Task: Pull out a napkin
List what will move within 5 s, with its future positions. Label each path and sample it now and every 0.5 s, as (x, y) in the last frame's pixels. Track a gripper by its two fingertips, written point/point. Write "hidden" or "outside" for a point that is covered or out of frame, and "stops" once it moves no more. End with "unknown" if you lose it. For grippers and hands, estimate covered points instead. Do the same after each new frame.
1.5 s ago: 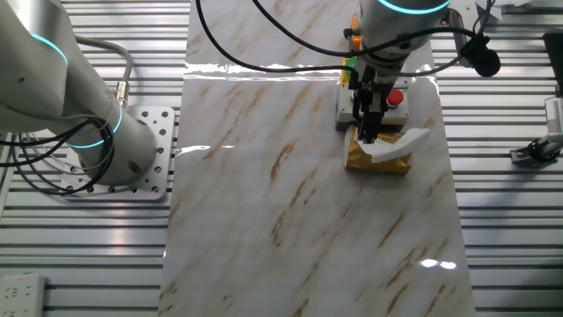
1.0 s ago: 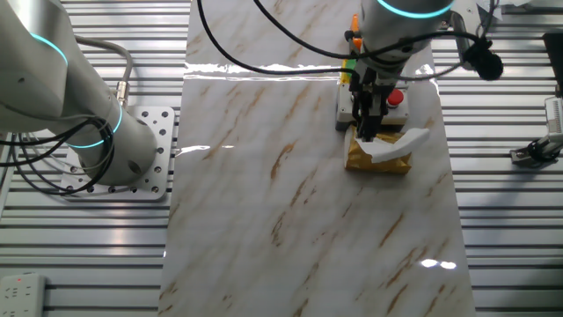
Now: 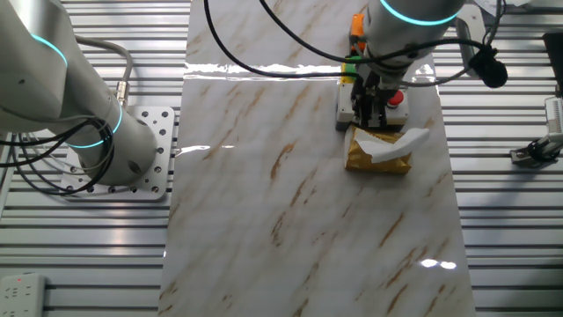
gripper: (358, 119)/(358, 119) (361, 120)/(361, 120) (391, 134)/(391, 134) (390, 135)/(390, 135) (404, 131)/(404, 131) (406, 127)/(408, 139) (409, 124)/(412, 142) (409, 118)/(414, 146) (407, 122)/(413, 149) stops

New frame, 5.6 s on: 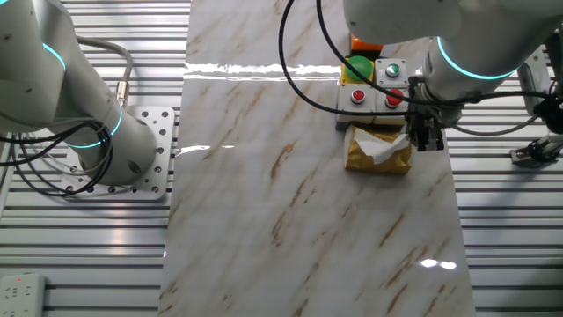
white paper napkin: (387, 146) (387, 146) (387, 139) (385, 135) (384, 133) (379, 133) (372, 133) (366, 130) (358, 143) (357, 173) (363, 179)
gripper: (410, 135)/(410, 137) (411, 136)/(411, 136) (414, 134)/(414, 134) (419, 127)/(419, 127) (413, 126)/(413, 126) (405, 124)/(405, 124) (402, 112)/(402, 112) (389, 114)/(389, 114) (383, 136)/(383, 136) (384, 155)/(384, 155) (403, 159)/(403, 159)

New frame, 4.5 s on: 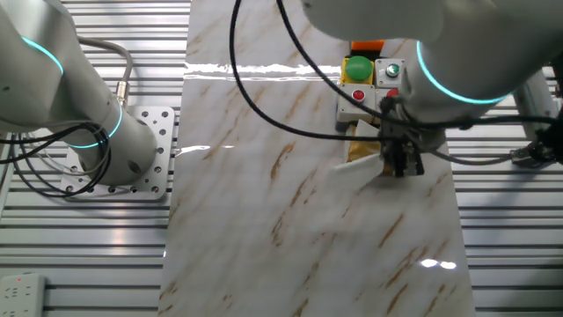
white paper napkin: (357, 173) (363, 179) (369, 186) (374, 190) (372, 197) (365, 205) stops
gripper: (389, 156)/(389, 156) (405, 162)/(405, 162) (400, 177)/(400, 177) (401, 178)/(401, 178) (400, 178)/(401, 178) (399, 168)/(404, 186) (397, 153)/(407, 195) (396, 144)/(403, 199) (390, 134)/(393, 187) (379, 119)/(378, 162) (351, 111)/(350, 149)

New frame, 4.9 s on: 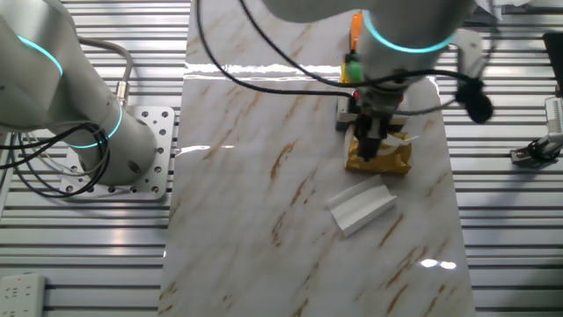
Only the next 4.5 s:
gripper: (365, 113)/(363, 152) (338, 109)/(335, 147) (337, 110)/(334, 137) (342, 110)/(338, 137) (344, 117)/(342, 131) (346, 120)/(344, 129) (355, 124)/(355, 124) stops

